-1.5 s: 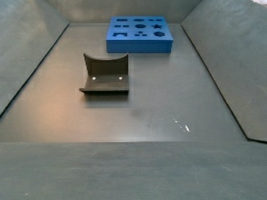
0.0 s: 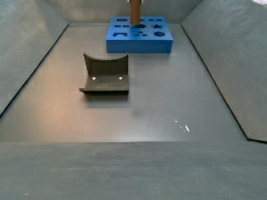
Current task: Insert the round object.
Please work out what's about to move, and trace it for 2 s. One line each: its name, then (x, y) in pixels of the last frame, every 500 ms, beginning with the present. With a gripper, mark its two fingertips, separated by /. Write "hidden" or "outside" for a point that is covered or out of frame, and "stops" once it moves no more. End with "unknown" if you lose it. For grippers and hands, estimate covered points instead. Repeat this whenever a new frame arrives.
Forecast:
brown round peg: (135, 10) (139, 13) (141, 14) (141, 18) (142, 23)
robot gripper: (129, 2)/(142, 2) (133, 5)/(146, 6) (134, 6)/(147, 6) (135, 12)/(148, 13) (135, 18)/(148, 18)

